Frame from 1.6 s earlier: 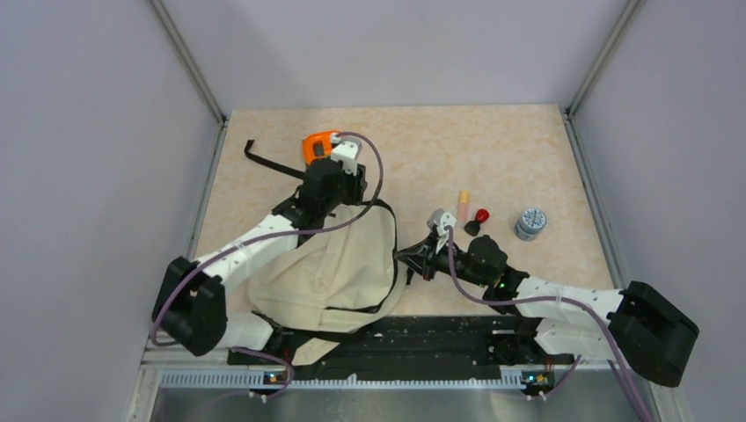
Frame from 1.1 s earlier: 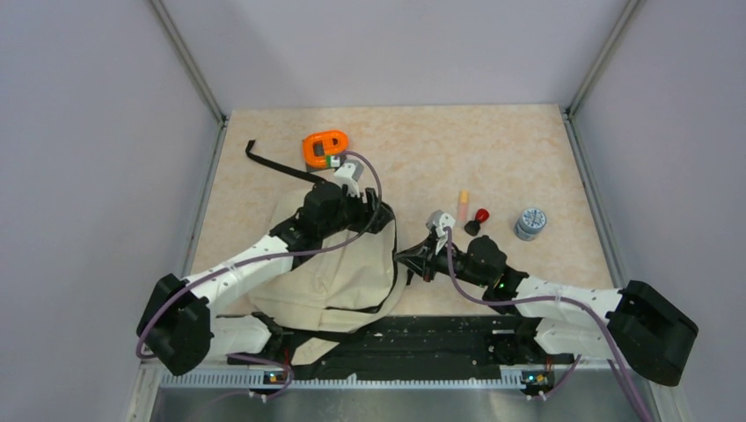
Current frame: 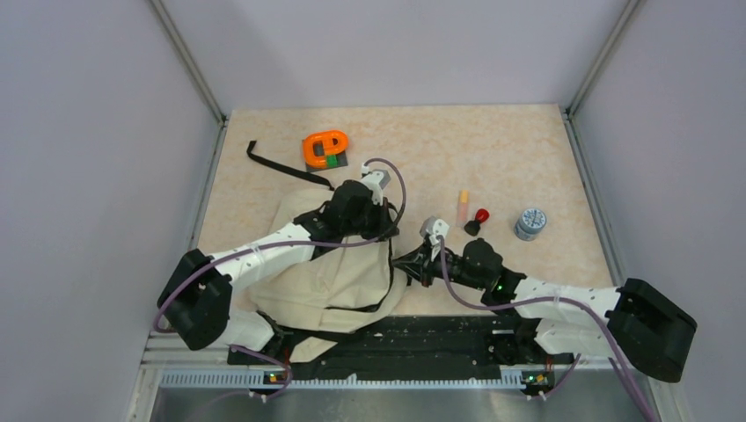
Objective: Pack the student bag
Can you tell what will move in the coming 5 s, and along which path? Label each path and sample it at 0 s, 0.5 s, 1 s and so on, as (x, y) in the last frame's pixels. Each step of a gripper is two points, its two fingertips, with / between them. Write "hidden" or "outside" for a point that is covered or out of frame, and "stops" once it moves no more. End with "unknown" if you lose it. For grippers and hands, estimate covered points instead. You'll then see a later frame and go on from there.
robot's left gripper: (397, 229)/(397, 229) (388, 208)/(388, 208) (368, 188)/(378, 189) (366, 218)/(384, 223) (380, 245)/(395, 250) (398, 254)/(398, 254) (403, 235)/(403, 235) (391, 214)/(391, 214) (368, 182)/(385, 185) (367, 237)/(384, 243) (373, 262)/(385, 266)
robot's right gripper: (392, 263)/(392, 262) (379, 280)/(380, 279) (371, 275)/(371, 274) (386, 268)/(386, 267) (387, 268)/(387, 268) (385, 272)/(386, 271) (368, 285)/(368, 285) (368, 274)/(369, 274) stops

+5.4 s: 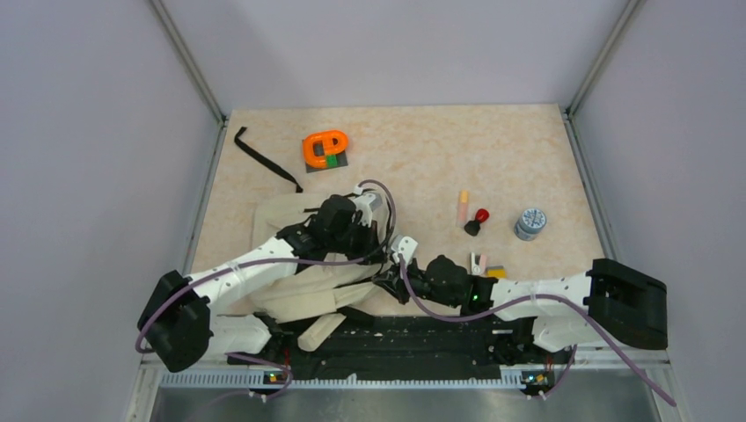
cream backpack with black straps: (319, 256) (325, 254) (328, 252) (327, 253) (326, 255) (328, 252) (328, 249) (326, 247) (325, 248) (323, 247) (327, 241)
robot's left gripper: (386, 258)/(386, 258) (394, 236)/(394, 236) (394, 219)/(394, 219) (373, 186)/(393, 193) (320, 226)/(349, 230) (311, 241)/(340, 241) (311, 242)/(340, 242) (302, 248)/(332, 247) (331, 263)/(358, 270) (339, 268)/(366, 274) (318, 244)/(349, 248)
robot's right gripper: (373, 279)/(373, 278) (367, 272)/(367, 272) (350, 268)/(350, 268) (358, 274)/(373, 256) (385, 273)/(405, 261) (385, 263)/(387, 262) (380, 207)/(382, 206) (385, 211)/(402, 204) (382, 247)/(399, 242) (368, 250)/(377, 248) (344, 209)/(345, 209)

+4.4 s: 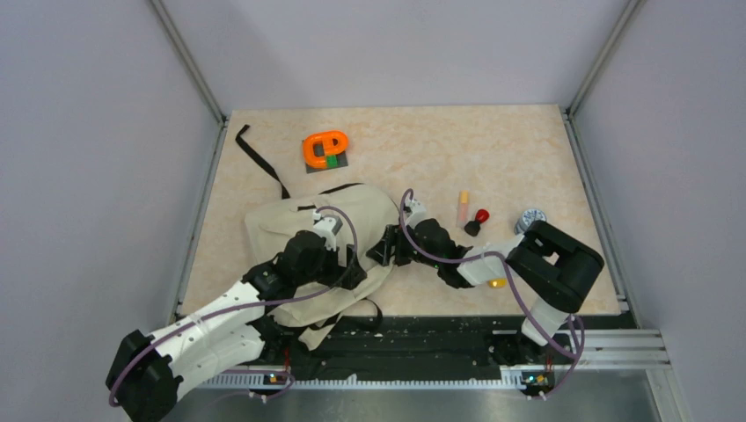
cream backpack with black straps: (323, 248) (327, 241) (330, 235) (335, 227) (338, 225) (338, 225) (339, 215) (339, 201) stops
orange loop toy on grey plate: (325, 150) (325, 150) (325, 150) (325, 150) (325, 150) (325, 150) (321, 145) (316, 138) stops
robot's left gripper: (338, 267)/(365, 274) (322, 248)/(352, 253) (316, 237)/(346, 243) (319, 239)/(350, 242) (313, 250)/(342, 250) (334, 260)/(340, 260) (364, 268)/(364, 268) (339, 241)/(364, 243) (286, 215)/(311, 206) (289, 208)/(302, 204) (301, 202)/(301, 202)
robot's right gripper: (367, 252)/(382, 249) (346, 214)/(346, 214) (359, 192)/(360, 192) (375, 183)/(377, 182) (384, 190)/(406, 183) (382, 247)/(400, 243) (387, 222)/(387, 222) (393, 181)/(394, 181) (400, 185)/(412, 180) (420, 191)/(436, 185) (421, 196)/(436, 190)

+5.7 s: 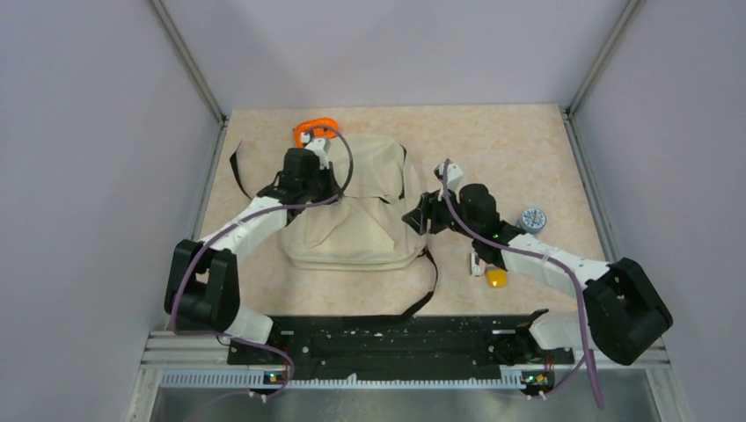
cream backpack with black straps: (356, 205) (373, 210) (372, 211) (373, 209) (373, 209) (363, 215) (356, 227) (354, 233) stops
robot's left gripper: (342, 193)/(342, 193) (345, 209)/(360, 209) (308, 203)/(328, 200) (323, 211)/(334, 209) (332, 204)/(332, 204) (321, 211)/(321, 211) (303, 232)/(303, 232) (304, 244)/(304, 244) (310, 252)/(316, 249) (301, 215)/(321, 209) (308, 212)/(331, 210)
robot's right gripper: (403, 217)/(416, 211) (390, 223)/(406, 214) (355, 209)/(370, 197) (346, 209)/(356, 201) (353, 198)/(354, 197) (378, 206)/(379, 206) (396, 220)/(397, 220) (386, 204)/(387, 204) (363, 188)/(366, 186) (385, 193)/(407, 185) (403, 238)/(423, 237)

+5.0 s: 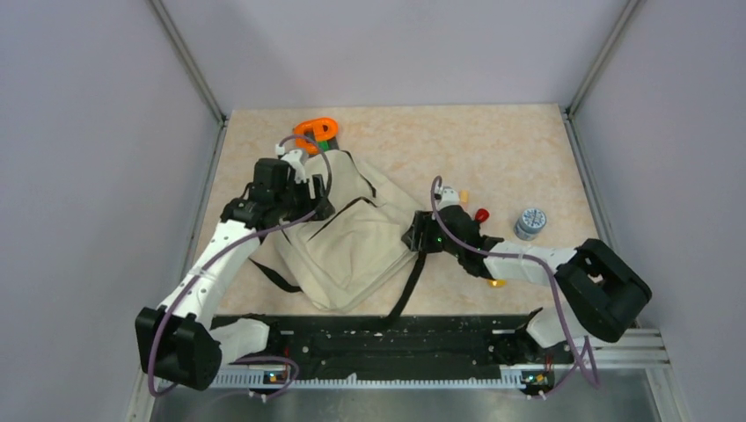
robot's left gripper: (310, 212)/(333, 210) (315, 217)/(339, 219) (304, 215)/(321, 217) (320, 216)/(320, 216) (336, 216)/(336, 216) (334, 215)/(334, 215) (334, 215)/(334, 215) (329, 214)/(329, 214) (325, 215)/(327, 215) (335, 208)/(353, 210) (334, 213)/(334, 213)
robot's right gripper: (403, 237)/(420, 236) (401, 203)/(402, 203) (399, 199)/(399, 199) (402, 197)/(403, 197) (410, 172)/(431, 167) (358, 198)/(381, 189) (343, 193)/(368, 184) (370, 187)/(374, 186) (383, 186)/(384, 186) (379, 189)/(380, 189) (380, 191)/(380, 191)

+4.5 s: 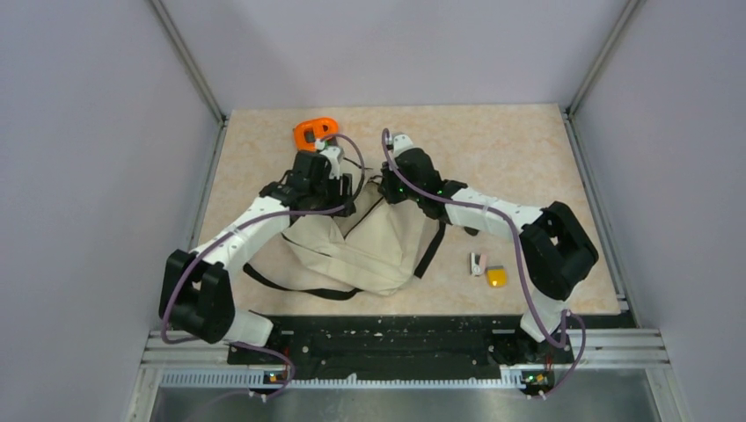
small white and pink stapler: (478, 265) (478, 265) (478, 265) (478, 265) (478, 265) (477, 265) (465, 244) (396, 202) (361, 199) (347, 206) (347, 213)
robot's left gripper: (335, 207)/(353, 209) (333, 213)/(333, 213) (326, 211)/(345, 213) (321, 203)/(345, 206) (325, 204)/(348, 208) (324, 204)/(347, 208) (326, 205)/(349, 208) (315, 200)/(339, 202) (304, 195)/(329, 195) stops
robot's right gripper: (379, 189)/(380, 189) (380, 191)/(380, 191) (375, 189)/(398, 179) (451, 218)/(480, 217) (466, 252)/(492, 254) (467, 261)/(484, 262) (465, 248)/(477, 248) (388, 195)/(398, 190) (340, 198)/(348, 189) (335, 205)/(343, 195) (346, 210)/(352, 200)

